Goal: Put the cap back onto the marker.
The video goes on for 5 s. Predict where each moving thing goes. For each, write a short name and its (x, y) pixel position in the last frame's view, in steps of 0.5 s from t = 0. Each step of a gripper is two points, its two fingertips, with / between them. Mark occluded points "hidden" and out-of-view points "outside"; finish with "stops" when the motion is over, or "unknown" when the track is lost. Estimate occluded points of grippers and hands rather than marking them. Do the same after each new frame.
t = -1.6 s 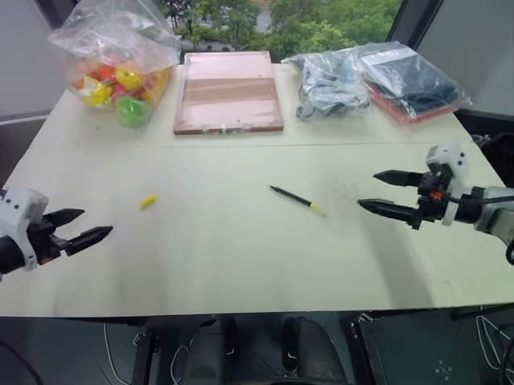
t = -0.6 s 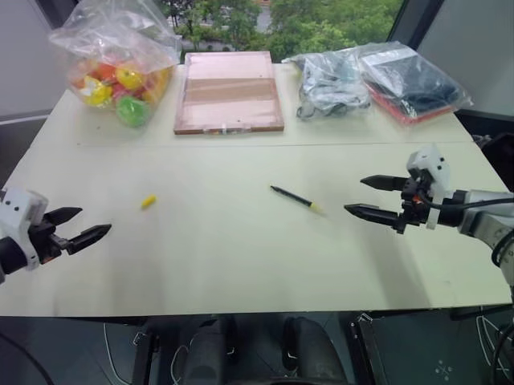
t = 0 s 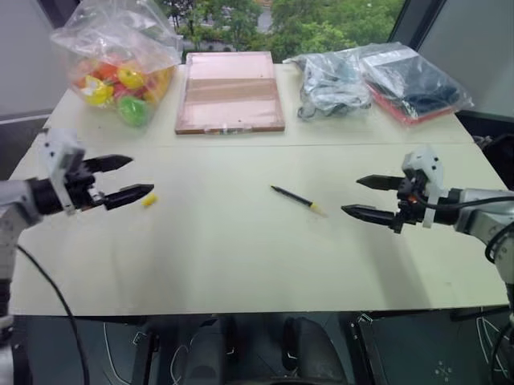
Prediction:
black marker: (297, 201) (297, 201) (297, 201) (297, 201) (297, 201) (298, 201) (304, 183) (285, 186) (279, 187) (281, 185) (286, 184)
left gripper: (133, 159)/(154, 186) (170, 167)/(186, 196) (200, 175)/(212, 205) (199, 179)/(214, 208) (203, 177)/(218, 206) (201, 173)/(217, 201) (148, 174)/(169, 198) (126, 192)/(149, 212) (136, 188)/(159, 205) (141, 191)/(158, 205) (149, 193)/(154, 197)
right gripper: (356, 181)/(341, 207) (327, 171)/(309, 195) (301, 165)/(283, 189) (291, 179)/(276, 202) (289, 185)/(275, 204) (285, 191)/(282, 196) (288, 176)/(286, 182) (268, 180)/(266, 187) (263, 181)/(261, 188) (266, 178)/(264, 186) (271, 176)/(269, 184)

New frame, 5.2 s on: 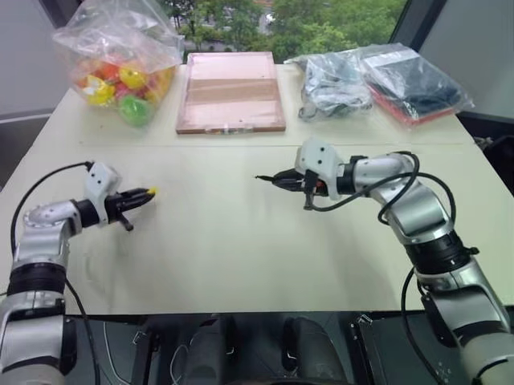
black marker: (290, 183) (300, 161) (290, 161) (282, 162) (283, 162) (284, 161) (283, 161) (281, 161) (278, 164) stops
yellow marker cap: (149, 192) (211, 150) (229, 157) (237, 159) (233, 156) (236, 156) (237, 157) (238, 158) (241, 163) (242, 166) (245, 165)
left gripper: (149, 189)/(155, 194) (212, 147)/(215, 155) (230, 154)/(233, 162) (239, 156)/(241, 164) (234, 153)/(236, 161) (237, 153)/(239, 161) (238, 154)/(239, 162) (239, 155)/(241, 163) (242, 159)/(243, 167) (244, 162)/(245, 170) (246, 162)/(247, 170)
right gripper: (274, 176)/(271, 183) (283, 155)/(281, 163) (273, 155)/(272, 163) (266, 156)/(265, 164) (266, 156)/(265, 164) (267, 156)/(266, 164) (267, 156)/(266, 164) (264, 156)/(263, 164) (261, 159)/(260, 167) stops

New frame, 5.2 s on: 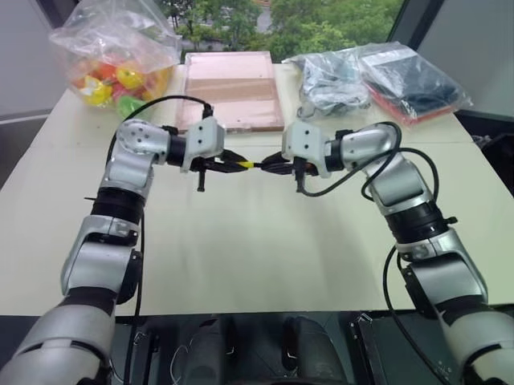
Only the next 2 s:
black marker: (279, 166) (279, 166) (271, 162) (324, 158) (366, 185)
yellow marker cap: (246, 164) (246, 164) (238, 160) (296, 148) (347, 167)
left gripper: (247, 161)/(248, 169) (247, 161)/(248, 169) (260, 159)/(263, 190) (227, 150)/(232, 178) (189, 148)/(209, 161)
right gripper: (262, 161)/(261, 169) (262, 161)/(261, 169) (254, 157)/(253, 165) (313, 152)/(311, 158) (359, 176)/(354, 180)

